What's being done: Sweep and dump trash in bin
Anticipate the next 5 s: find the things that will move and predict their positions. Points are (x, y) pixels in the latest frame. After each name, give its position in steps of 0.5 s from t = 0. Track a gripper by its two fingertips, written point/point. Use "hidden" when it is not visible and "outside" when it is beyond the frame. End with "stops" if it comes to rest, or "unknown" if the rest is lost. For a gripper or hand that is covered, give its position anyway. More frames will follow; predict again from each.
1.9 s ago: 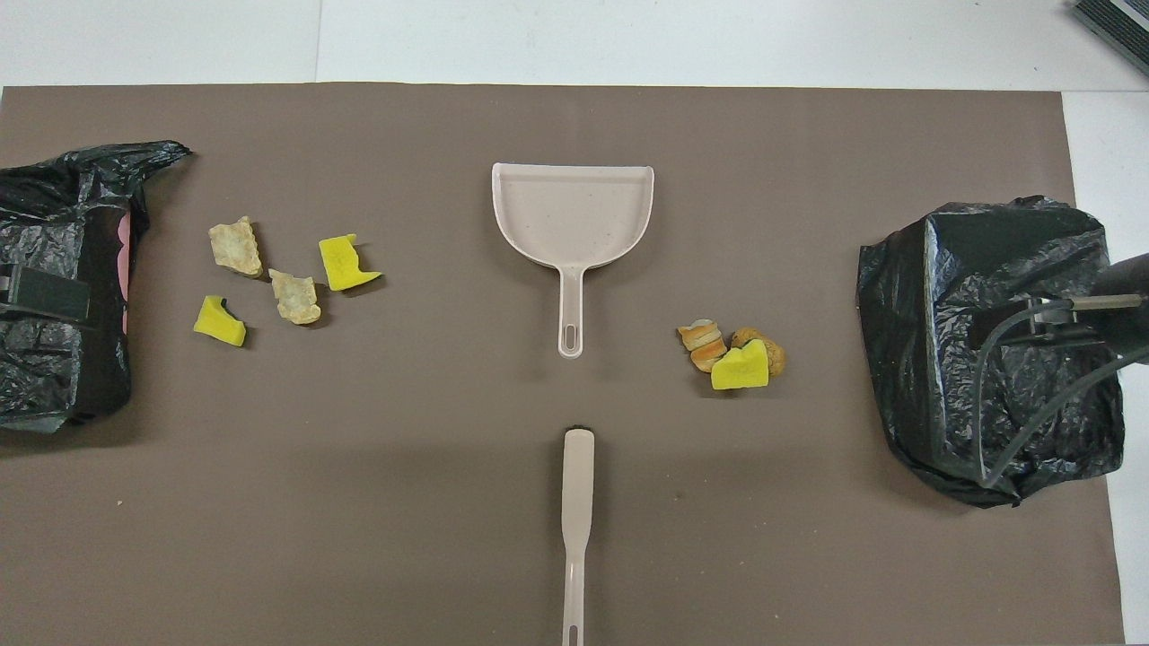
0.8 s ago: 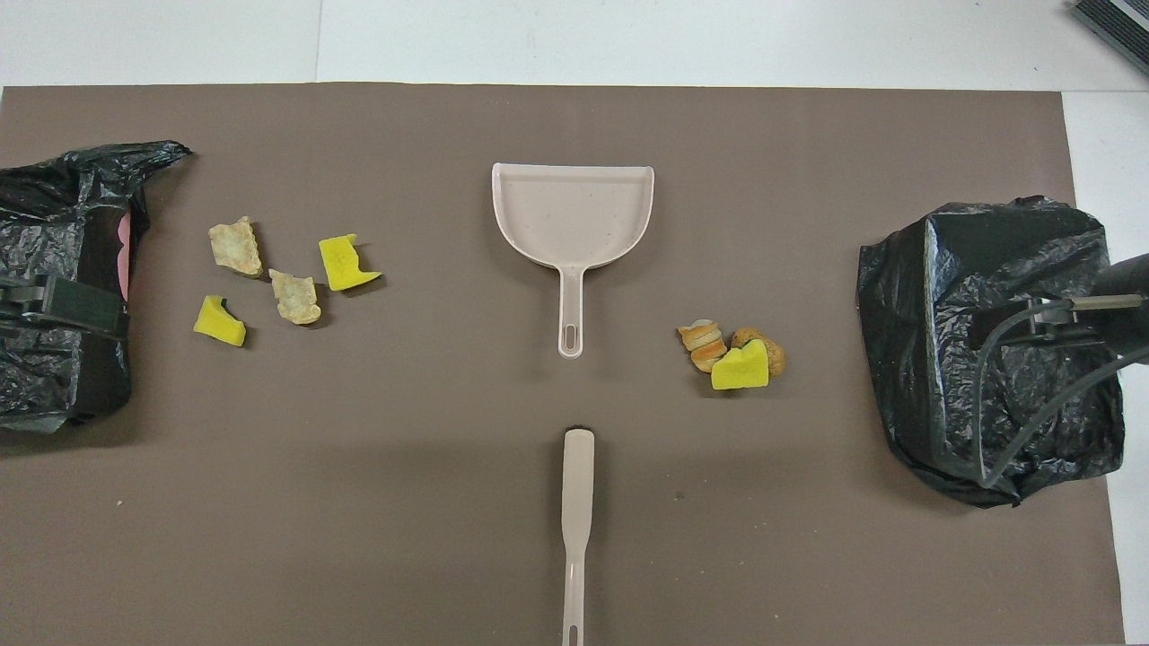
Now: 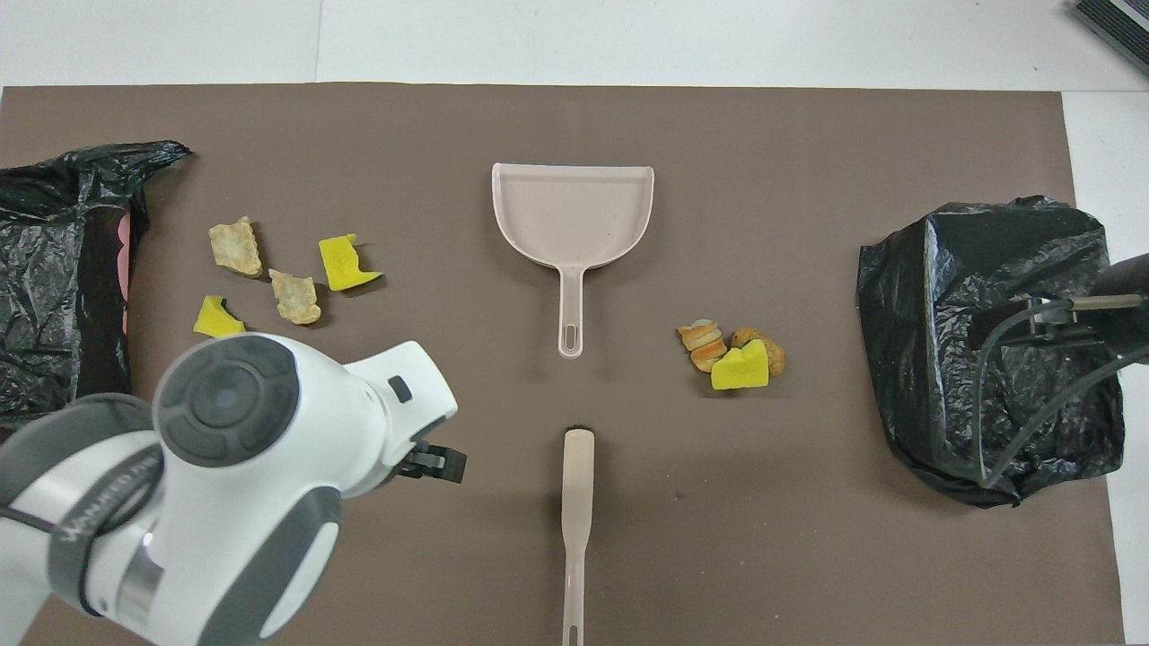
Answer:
beige dustpan: (573, 226) (573, 226) (573, 226) (573, 226) (573, 226) (573, 226) (573, 226) (573, 226) (573, 226) (573, 230) (541, 233)
beige hand brush: (576, 533) (576, 533) (576, 533) (576, 533) (576, 533) (542, 528) (450, 469) (370, 409) (213, 311) (168, 280) (212, 298)
striped croissant piece: (235, 246) (235, 246) (235, 246) (235, 246) (235, 246) (235, 246) (235, 246) (235, 246) (235, 246) (235, 246) (269, 261)
robot's left gripper: (438, 462)/(358, 446) (544, 549)/(472, 535) (607, 596)/(537, 583) (597, 589)/(548, 581) (593, 579)/(557, 574) (569, 575)/(550, 574) (473, 514)/(453, 516) (344, 413)/(323, 416) (221, 344)/(199, 346) (166, 313)/(146, 312) (235, 338)/(217, 335)
robot's right gripper: (1073, 336)/(976, 337) (1067, 338)/(970, 340) (975, 310)/(887, 317) (928, 308)/(844, 315) (822, 284)/(744, 291) (707, 268)/(635, 270) (628, 284)/(560, 280) (611, 300)/(544, 299) (612, 308)/(550, 307) (590, 314)/(568, 315) (590, 309)/(570, 319)

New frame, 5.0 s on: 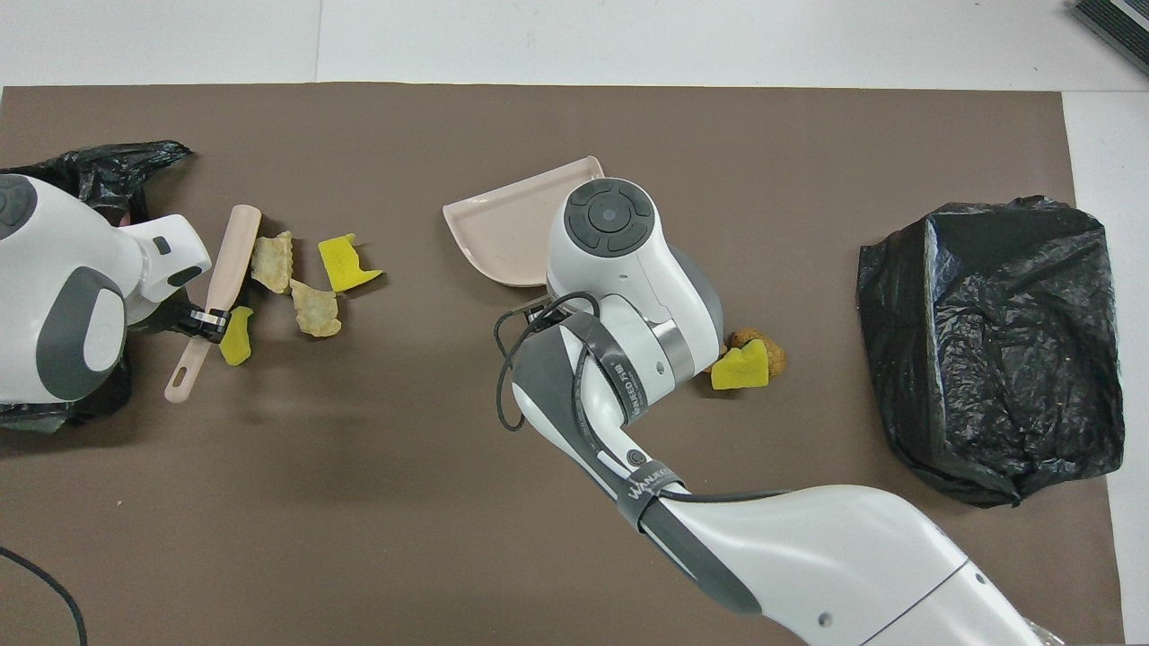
beige dustpan: (539, 233) (544, 267) (538, 328) (530, 360) (515, 370) stops
beige hand brush: (215, 300) (290, 316) (307, 322) (322, 331) (360, 362) (394, 391) (363, 392) (288, 376) (256, 389) (258, 408) (357, 424)
striped croissant piece: (271, 262) (346, 282) (360, 288) (374, 296) (414, 325) (448, 349) (498, 360) (540, 362) stops
striped croissant piece: (314, 310) (353, 334) (357, 340) (366, 348) (401, 377) (428, 400) (454, 406) (468, 412) stops
yellow sponge piece: (345, 264) (395, 285) (407, 295) (419, 307) (446, 333) (471, 350) (496, 357) (508, 363) stops
small yellow sponge piece: (233, 336) (239, 341) (239, 341) hidden hidden hidden hidden (239, 341) (259, 339) (289, 335) (407, 345)
robot's left gripper: (242, 340)/(225, 336) (288, 349)/(271, 345) (311, 358)/(294, 354) (330, 371)/(312, 367) (345, 389)/(328, 384) (381, 423)/(364, 419) (447, 458)/(428, 454) (320, 410)/(300, 414) (206, 438)/(186, 445) (240, 447)/(220, 449) (359, 457)/(342, 455)
robot's right gripper: (592, 307)/(573, 317) (648, 320)/(634, 339) (656, 364)/(648, 386) (629, 385)/(622, 407) (622, 391)/(614, 412) stops

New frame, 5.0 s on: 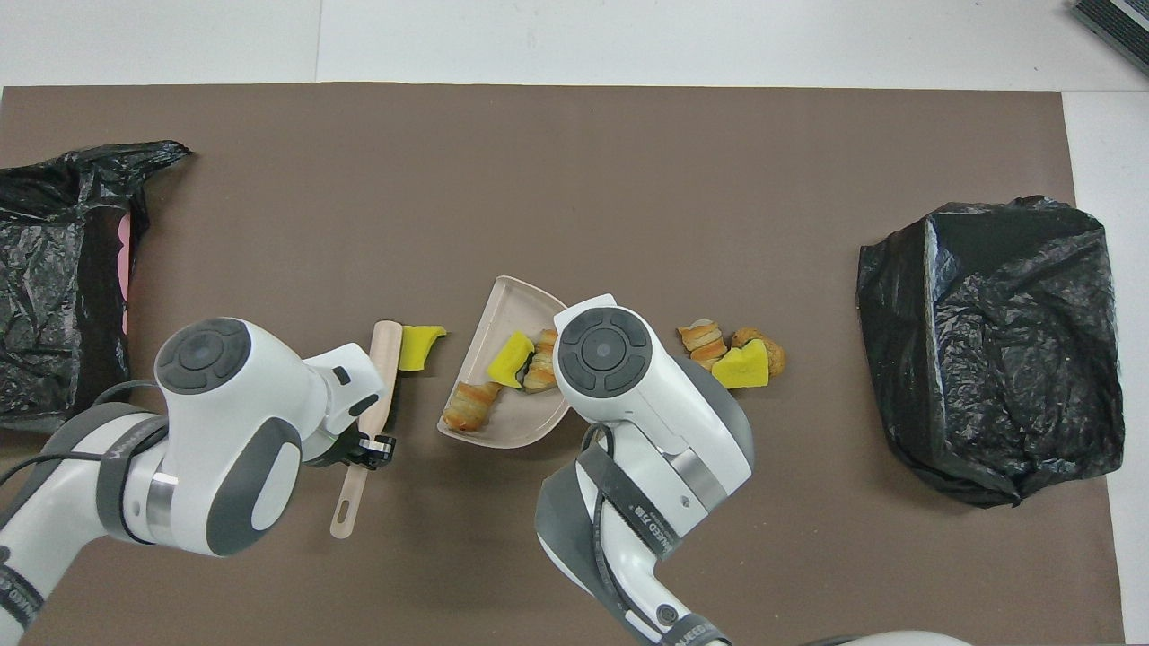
beige dustpan: (521, 368) (521, 368) (521, 368) (543, 340) (580, 298) (739, 234) (972, 248) (1072, 309) (1085, 328) (1108, 340) (1110, 347)
beige hand brush: (368, 425) (461, 443) (440, 420) (381, 394) (358, 385) (459, 455) (523, 509) stops
striped croissant piece: (544, 361) (551, 362) (548, 355) (572, 326) (611, 286) (767, 226) (994, 237) (1101, 288) (1107, 299) (1028, 308) (1000, 315)
striped croissant piece: (470, 406) (522, 416) (519, 416) (537, 388) (567, 348) (717, 291) (950, 309) (1066, 364) (1075, 378) (1041, 383) (1027, 387)
yellow sponge piece: (510, 361) (528, 362) (523, 347) (541, 317) (575, 275) (727, 214) (954, 231) (1055, 291) (1058, 310) (996, 336) (976, 347)
small yellow sponge piece: (418, 346) (507, 368) (497, 348) (505, 307) (531, 257) (678, 202) (901, 238) (998, 309) (978, 342) (968, 381) (968, 389)
robot's left gripper: (368, 458)/(350, 456) (460, 477)/(443, 472) (388, 427)/(370, 426) (351, 411)/(333, 412) (416, 435)/(397, 437) (522, 514)/(503, 517) (542, 543)/(524, 545) (534, 518)/(488, 527) (412, 382)/(341, 405) (280, 334)/(193, 334) (246, 326)/(155, 323)
robot's right gripper: (625, 395)/(616, 416) (626, 394)/(618, 416) (626, 394)/(618, 415) (652, 370)/(641, 391) (750, 296)/(735, 317) (893, 256)/(879, 278) (1114, 286)/(1105, 311) outside outside outside outside

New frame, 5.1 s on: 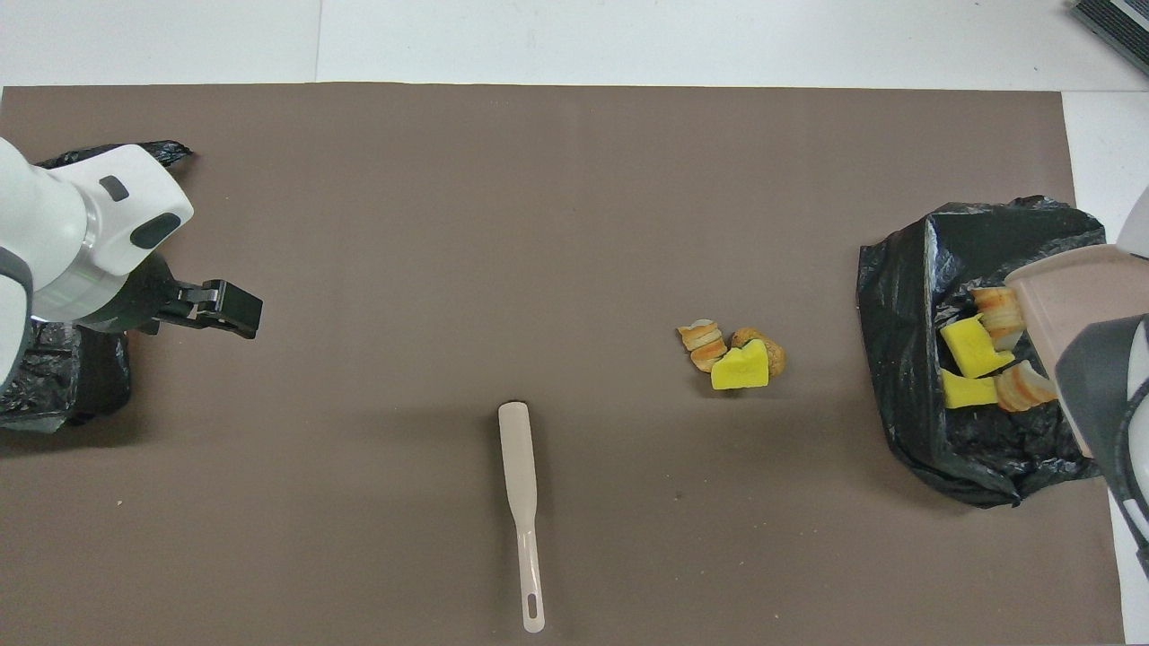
beige dustpan: (1109, 348) (1061, 361) (961, 348) (834, 314) (734, 286) (527, 225) (518, 228) (525, 230) stops
striped croissant piece: (1025, 388) hidden hidden hidden hidden (1009, 427) stops
robot's left gripper: (243, 326)/(152, 323) (218, 322)/(127, 323) (215, 321)/(123, 323) (215, 321)/(123, 323) (215, 321)/(123, 323) (215, 321)/(123, 323) (215, 321)/(123, 323) (222, 309)/(131, 309) (260, 281)/(177, 281) (363, 270)/(291, 266) (497, 298)/(428, 302)
robot's right gripper: outside outside (1056, 402)/(1035, 429) (845, 394)/(818, 409) (661, 328)/(635, 332) (532, 321)/(508, 321) (528, 315)/(505, 315) (540, 318)/(514, 318) (575, 314)/(506, 315) (610, 389)/(530, 397) (596, 526)/(520, 534)

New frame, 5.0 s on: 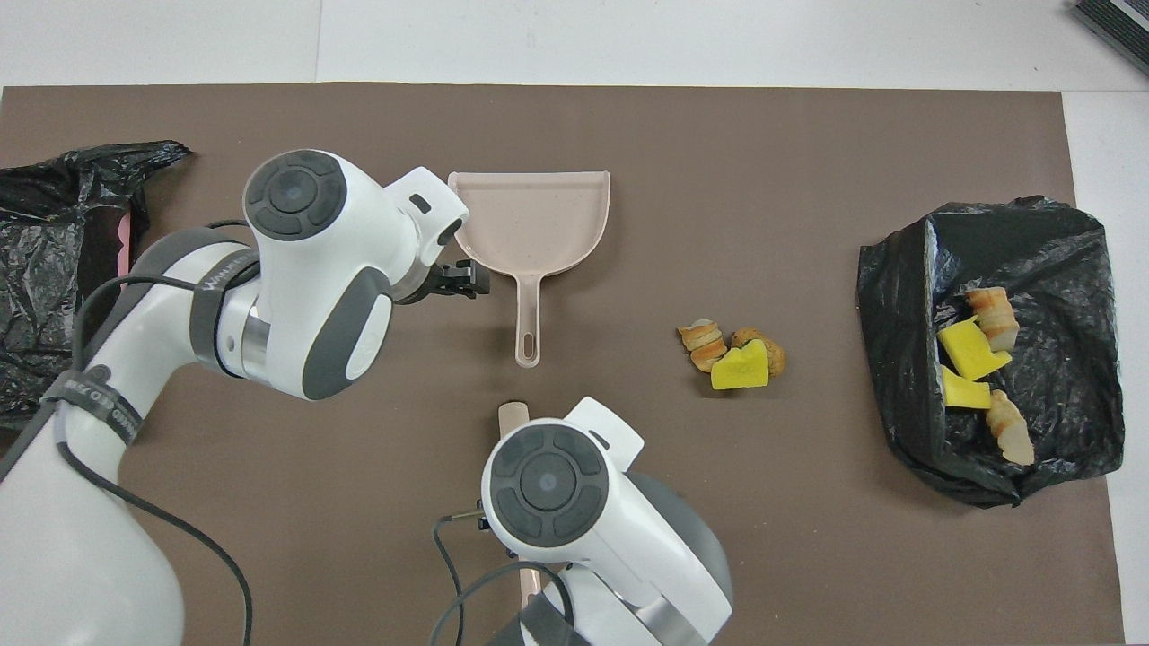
beige dustpan: (528, 233) (528, 233) (528, 233) (501, 203) (469, 183) (465, 216) (503, 310) (533, 352) stops
beige hand brush: (522, 511) (522, 511) (522, 511) (528, 511) (540, 505) (603, 468) (742, 386) (813, 355) (754, 369) (669, 383) (589, 391)
small striped croissant piece: (702, 343) (702, 343) (702, 343) (702, 343) (702, 343) (702, 343) (702, 343) (702, 343) (669, 340) (618, 329) (547, 334)
brown nugget: (759, 352) (759, 352) (759, 352) (759, 352) (759, 352) (759, 352) (759, 352) (759, 352) (713, 357) (638, 367) (549, 385)
yellow sponge piece: (740, 368) (740, 368) (740, 368) (740, 368) (740, 368) (740, 368) (740, 368) (740, 368) (708, 395) (643, 412) hidden
robot's left gripper: (506, 302)/(437, 306) (557, 325)/(489, 331) (555, 330)/(509, 333) (522, 297)/(500, 299) (406, 271)/(387, 260) (342, 289)/(335, 269) (390, 348)/(390, 326) (425, 376)/(422, 354) (429, 382)/(425, 359) stops
robot's right gripper: (597, 533)/(522, 542) (587, 579)/(518, 591) (574, 582)/(509, 594) (551, 584)/(532, 588) (564, 575)/(544, 577) (670, 515)/(648, 515) (798, 439)/(777, 440) (841, 430)/(821, 433) (788, 433)/(769, 437) (695, 451)/(676, 454) (604, 468)/(585, 470)

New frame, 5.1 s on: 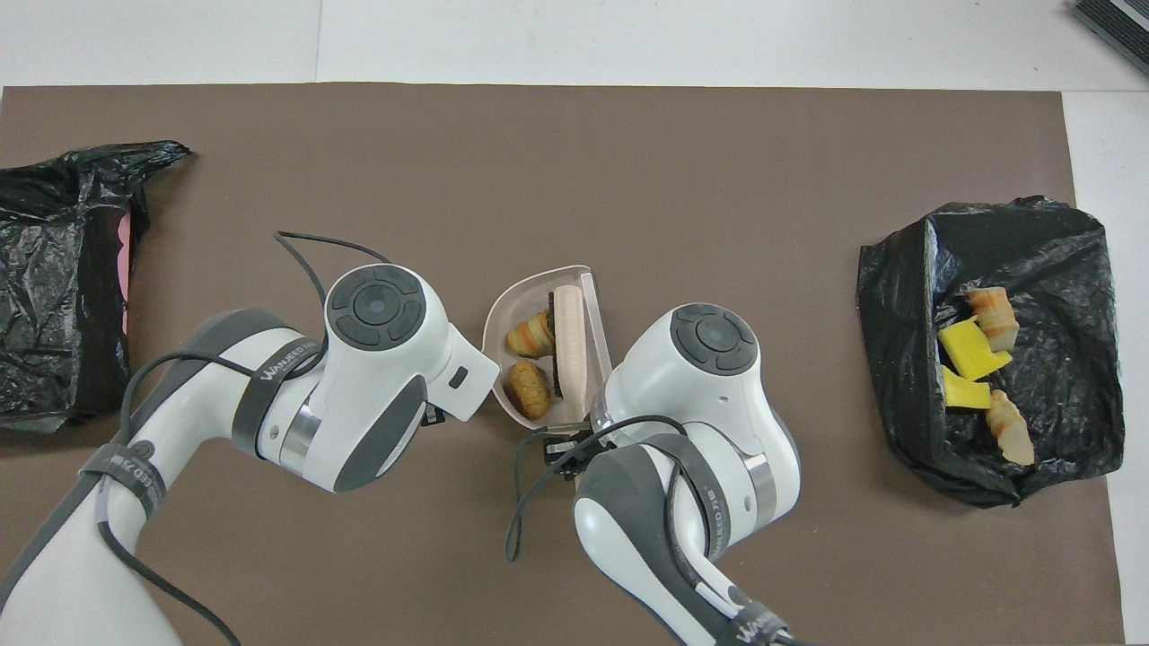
beige dustpan: (540, 352) (527, 334) (493, 331) (454, 352) (471, 373) (489, 390) (494, 391) (492, 378) (456, 349) (387, 305) (271, 280)
beige hand brush: (573, 393) (587, 382) (643, 430) (673, 514) (640, 507) (606, 492) (583, 483) (545, 458) (578, 460) (584, 509) (551, 538)
small striped croissant piece: (531, 336) (513, 318) (478, 312) (441, 325) (456, 348) (471, 366) (476, 367) (475, 355) (441, 325) (377, 283) (267, 253)
brown nugget: (530, 389) (514, 371) (474, 365) (428, 379) (444, 401) (462, 420) (468, 421) (469, 409) (432, 379) (363, 337) (244, 316)
yellow sponge piece: hidden hidden (630, 477) (630, 477) (604, 472) (573, 466) (552, 456) (512, 428) (481, 403) (412, 363) (293, 345)
robot's left gripper: (434, 385)/(430, 363) (406, 361)/(403, 340) (347, 338)/(346, 316) (331, 351)/(333, 329) (361, 383)/(364, 360) (371, 400)/(373, 377) (372, 401)/(373, 378) (382, 391)/(381, 368) (330, 360)/(330, 338) (265, 318)/(266, 295) (112, 285)/(116, 259)
robot's right gripper: (583, 471)/(564, 472) (636, 468)/(614, 466) (684, 541)/(662, 538) (673, 608)/(652, 603) (640, 596)/(620, 592) (593, 575)/(574, 570) (543, 552)/(525, 546) (517, 546)/(497, 541) (597, 550)/(575, 549) (601, 594)/(579, 595) (563, 629)/(543, 630)

